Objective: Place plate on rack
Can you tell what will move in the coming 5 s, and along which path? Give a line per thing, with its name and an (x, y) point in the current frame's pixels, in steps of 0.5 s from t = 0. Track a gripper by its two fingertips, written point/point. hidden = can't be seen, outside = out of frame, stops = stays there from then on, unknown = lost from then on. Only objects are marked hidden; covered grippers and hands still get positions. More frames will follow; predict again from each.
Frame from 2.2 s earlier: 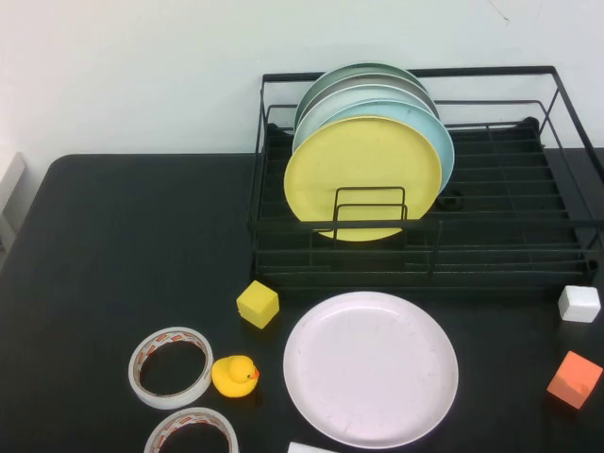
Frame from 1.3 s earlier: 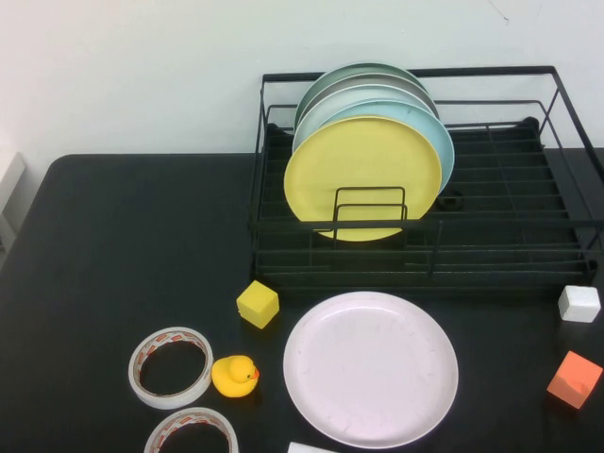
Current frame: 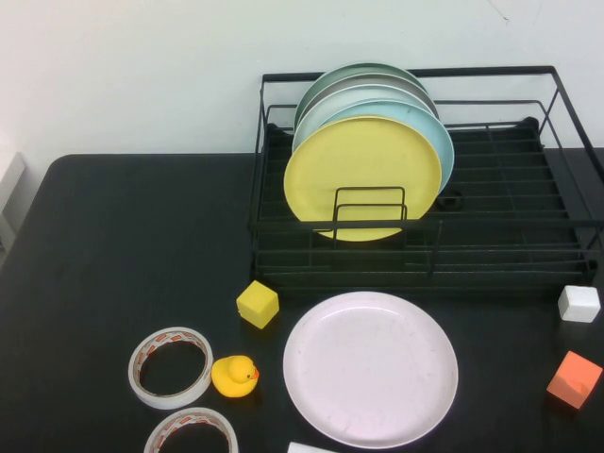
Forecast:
pale pink plate: (370, 369) (370, 369) (370, 369) (370, 369) (370, 369) (370, 369) (371, 370) (377, 379) (386, 395) (395, 411) (386, 388)
robot's left gripper: outside outside (1, 378)/(1, 378) (170, 384)/(170, 384) (302, 385)/(308, 398) (354, 437)/outside (374, 434)/outside (387, 445)/(389, 450) (406, 449)/(407, 450) outside (407, 436)/(407, 437)

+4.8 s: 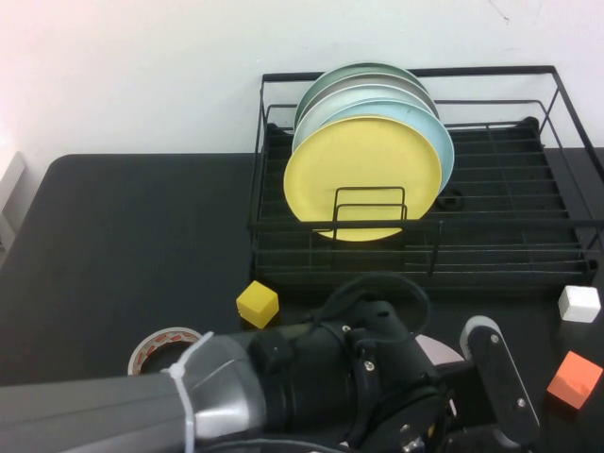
pale pink plate: (391, 407) (379, 359) (404, 325) (442, 339) (444, 338) (470, 333) (478, 296) (469, 226) (450, 134) (413, 99) (388, 114)
robot's left gripper: (415, 451)/(415, 451) (400, 411)/(400, 412) (436, 404)/(436, 405) (484, 428)/(484, 428) (484, 424)/(485, 424) (518, 432)/(518, 432) (458, 388)/(505, 443) (421, 394)/(424, 396) (278, 416)/(279, 416) (237, 449)/(237, 449) (191, 426)/(192, 426)
robot's right gripper: outside outside outside (546, 311)/(575, 336) (517, 302)/(541, 328) (518, 312)/(523, 317) (519, 294)/(525, 297) (540, 183)/(547, 179) (518, 55)/(524, 41) (431, 33)/(433, 19) (397, 76)/(398, 65)

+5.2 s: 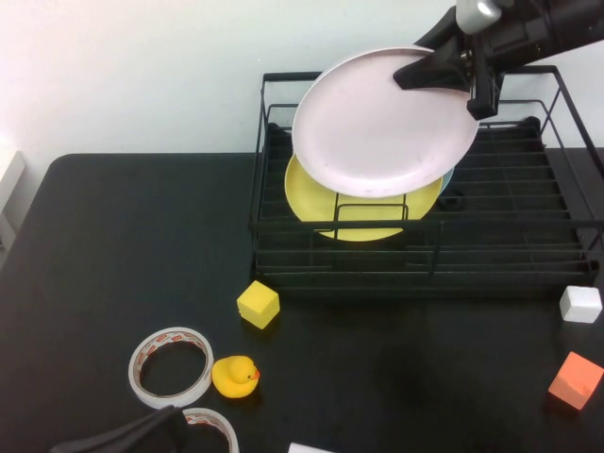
pale pink plate: (385, 123) (371, 129) (362, 136) (370, 131) (390, 141) (372, 175) (359, 193) (368, 194) (378, 195) stops
robot's left gripper: (186, 423)/(186, 423) (186, 423)/(186, 423) (188, 426)/(188, 426) (188, 426)/(188, 426) (188, 426)/(188, 426) (199, 439)/(199, 439) outside (201, 443)/(201, 443) (206, 449)/(206, 449) stops
robot's right gripper: (398, 77)/(400, 66) (375, 96)/(376, 85) (374, 92)/(375, 81) (380, 86)/(381, 75) (394, 104)/(395, 93) (391, 105)/(393, 88) (386, 87)/(391, 68) (444, 43)/(444, 42) outside outside outside

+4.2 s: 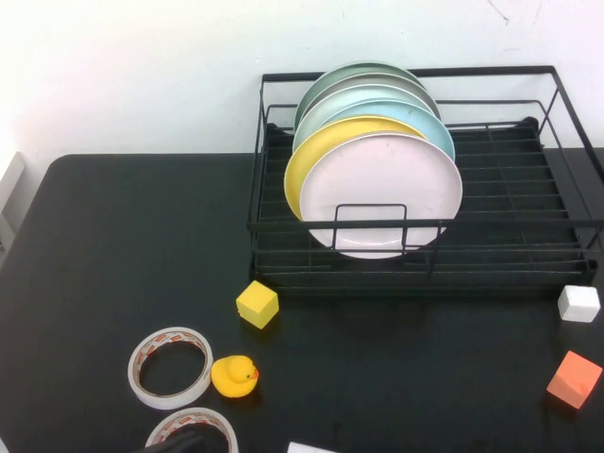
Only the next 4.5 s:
robot's left gripper: (206, 449)/(206, 449) (206, 449)/(206, 449) (206, 449)/(206, 449) (206, 449)/(206, 449) (206, 449)/(206, 449) (206, 449)/(206, 449) (205, 449)/(205, 449) outside outside outside

